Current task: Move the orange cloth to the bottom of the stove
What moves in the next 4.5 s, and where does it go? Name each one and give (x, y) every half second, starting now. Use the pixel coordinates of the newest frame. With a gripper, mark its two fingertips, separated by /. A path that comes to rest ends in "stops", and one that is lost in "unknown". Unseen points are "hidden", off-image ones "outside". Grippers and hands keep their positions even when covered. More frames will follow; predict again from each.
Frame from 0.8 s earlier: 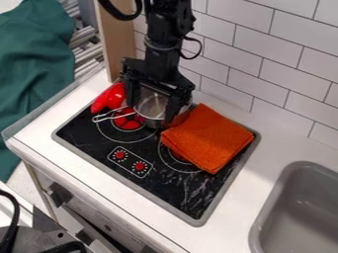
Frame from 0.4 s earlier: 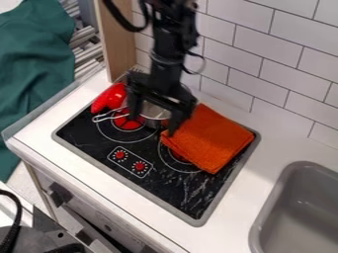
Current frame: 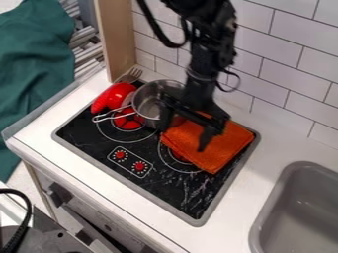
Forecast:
orange cloth: (206, 138) (206, 138) (206, 138) (206, 138) (188, 145) (172, 154) (165, 160) (166, 161) (170, 169) (172, 172)
steel saucepan: (160, 104) (160, 104) (160, 104) (159, 104) (150, 107) (140, 110) (135, 111) stops
black robot gripper: (163, 132)/(200, 151) (186, 134)/(222, 149) (189, 136)/(224, 150) (187, 139)/(221, 153) (169, 145)/(202, 158) (153, 153)/(187, 166) (146, 159)/(181, 172) (148, 159)/(182, 174) (152, 166)/(189, 182) (155, 146)/(198, 162)

